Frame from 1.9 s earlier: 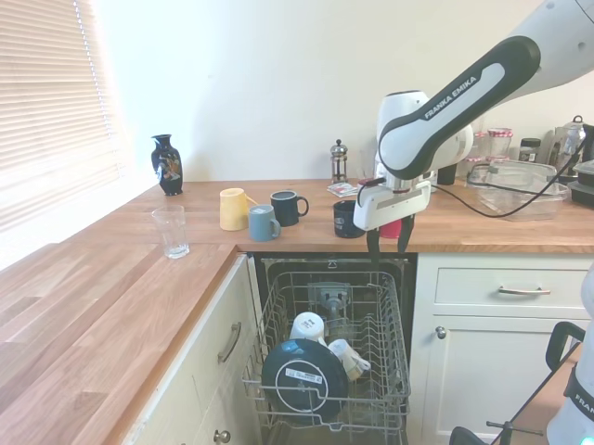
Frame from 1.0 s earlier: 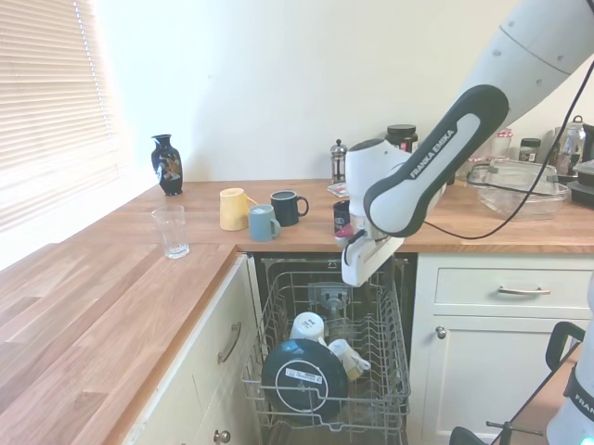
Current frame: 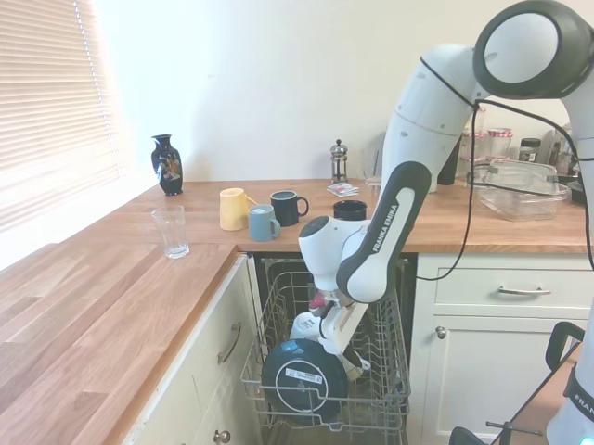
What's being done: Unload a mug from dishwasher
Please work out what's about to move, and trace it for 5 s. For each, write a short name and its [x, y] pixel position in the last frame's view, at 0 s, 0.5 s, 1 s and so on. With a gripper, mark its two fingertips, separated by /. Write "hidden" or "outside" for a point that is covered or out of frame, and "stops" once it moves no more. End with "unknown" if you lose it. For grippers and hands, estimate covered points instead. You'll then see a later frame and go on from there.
white patterned mug: [349, 359] [349, 359] [349, 359] [348, 359] [346, 357] [343, 356] [340, 355] [340, 356] [340, 355] [339, 348] [336, 324]
gripper: [371, 339]/[359, 366] [367, 349]/[357, 376] [368, 350]/[361, 376] [362, 354]/[357, 382] [359, 349]/[356, 376] [356, 344]/[354, 370] [356, 347]/[354, 368] [356, 354]/[355, 366] [357, 360]/[357, 362] [357, 354]/[357, 356] [355, 333]/[355, 335]

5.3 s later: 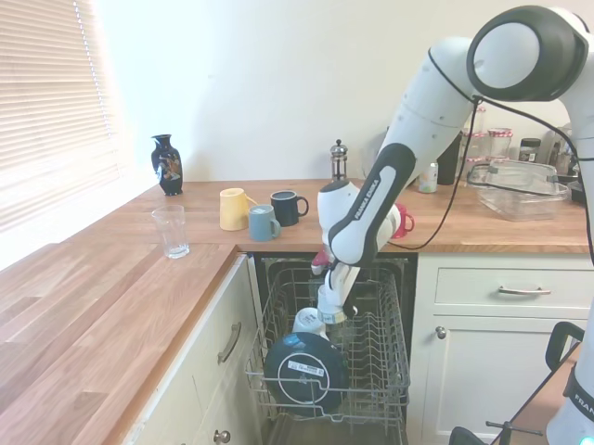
white patterned mug: [333, 305] [329, 262] [309, 228] [305, 223] [308, 224] stops
gripper: [351, 312]/[350, 314] [347, 273]/[346, 274] [328, 239]/[327, 240] [322, 235]/[321, 236] [331, 236]/[330, 237] [327, 239]/[326, 240] [326, 242]/[325, 242] [325, 238]/[324, 239] [323, 237]/[322, 237] [324, 240]/[317, 243] [330, 219]/[312, 226]

